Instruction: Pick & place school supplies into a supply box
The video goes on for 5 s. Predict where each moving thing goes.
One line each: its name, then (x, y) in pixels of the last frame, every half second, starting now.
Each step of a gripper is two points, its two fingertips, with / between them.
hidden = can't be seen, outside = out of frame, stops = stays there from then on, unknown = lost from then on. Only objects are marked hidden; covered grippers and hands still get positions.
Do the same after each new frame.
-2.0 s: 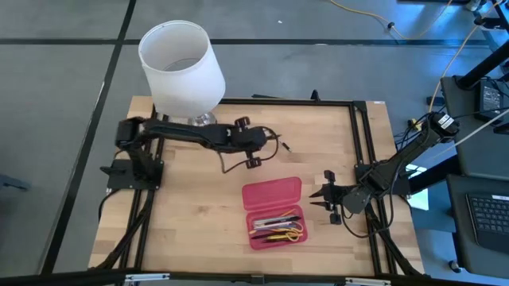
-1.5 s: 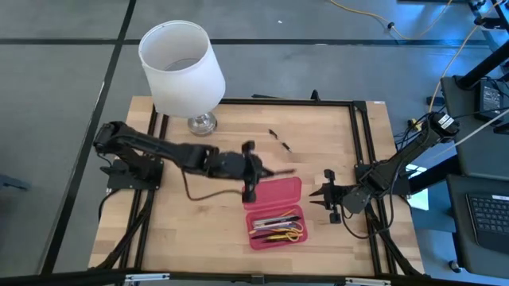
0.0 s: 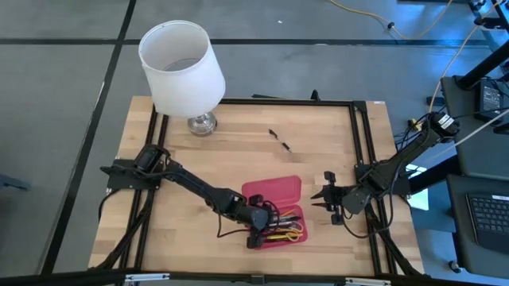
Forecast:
robot's left gripper: (269, 226)/(269, 229) (270, 223)/(270, 229) (267, 200)/(266, 208) (261, 188)/(259, 196) (245, 164)/(243, 172) (226, 154)/(225, 161) stops
robot's right gripper: (312, 204)/(311, 199) (312, 204)/(311, 199) (312, 205)/(311, 200) (312, 205)/(311, 200) (312, 203)/(312, 199) (307, 199)/(307, 195) (305, 171)/(307, 166) (310, 141)/(313, 137) (303, 135)/(306, 131) (300, 139)/(303, 136) (296, 142)/(299, 139)

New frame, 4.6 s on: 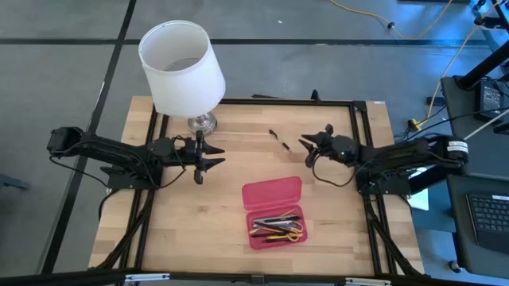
clear pen with black grip: (280, 141) (280, 141) (280, 141) (280, 141) (280, 141) (280, 141) (280, 141) (278, 143) (282, 140) (284, 132) (280, 167)
robot's right gripper: (299, 139)/(301, 136) (295, 142)/(298, 139) (297, 143)/(299, 139) (296, 143)/(300, 137) (292, 147)/(297, 140) (285, 147)/(290, 140) (284, 147)/(288, 141) (285, 147)/(286, 146) (286, 143)/(287, 142) (291, 126)/(292, 125) (291, 160)/(291, 158)

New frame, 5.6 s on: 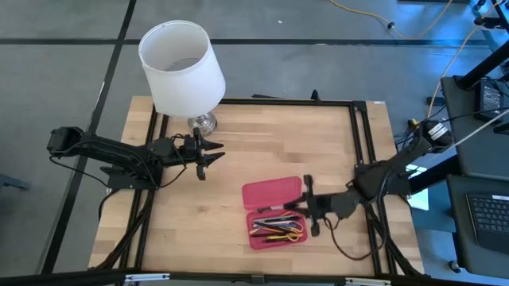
clear pen with black grip: (274, 208) (276, 217) stops
robot's left gripper: (224, 146)/(225, 152) (224, 146)/(225, 152) (224, 146)/(225, 152) (224, 145)/(225, 152) (225, 154)/(224, 161) (225, 159)/(224, 165) (239, 194)/(239, 194) (251, 236)/(251, 236) (256, 262)/(256, 262) (253, 257)/(253, 257) (256, 249)/(256, 249)
robot's right gripper: (285, 207)/(284, 205) (285, 220)/(285, 218) (284, 223)/(284, 221) (284, 225)/(285, 221) (297, 220)/(297, 216) (312, 202)/(312, 199) (314, 190)/(314, 186) (315, 187)/(315, 184) (313, 188)/(314, 185) (309, 168)/(310, 165) (301, 161)/(302, 158)

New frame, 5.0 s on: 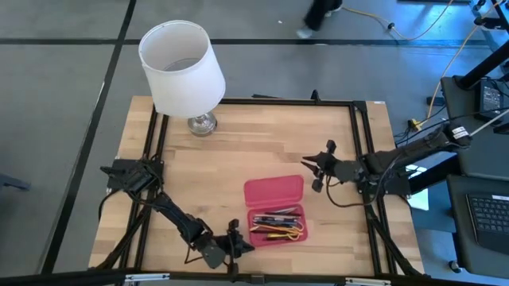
pink supply box: (276, 211) (278, 208) (278, 218) (279, 221) (277, 223) (273, 225) stops
robot's left gripper: (256, 249)/(256, 249) (255, 244)/(255, 244) (255, 245)/(255, 245) (256, 245)/(256, 245) (255, 247)/(255, 247) (254, 251)/(254, 251) (254, 254)/(254, 254) (254, 246)/(254, 247) (233, 196)/(233, 196) (211, 177)/(211, 177) (203, 171)/(203, 171)
robot's right gripper: (301, 161)/(302, 158) (298, 171)/(298, 167) (297, 193)/(297, 189) (294, 215)/(293, 211) (289, 226)/(288, 222) (284, 229)/(283, 226) (284, 229)/(283, 226) (291, 228)/(289, 224) (304, 209)/(302, 206) (311, 191)/(310, 188) (312, 182)/(311, 179)

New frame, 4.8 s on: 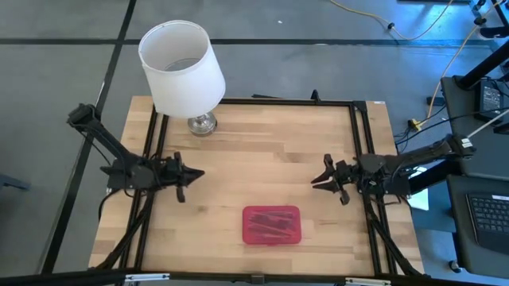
robot's left gripper: (205, 173)/(205, 173) (201, 159)/(201, 160) (200, 155)/(200, 156) stops
robot's right gripper: (312, 186)/(311, 183) (312, 176)/(312, 173) (313, 169)/(313, 166) (313, 165)/(313, 162) (320, 153)/(320, 150) stops

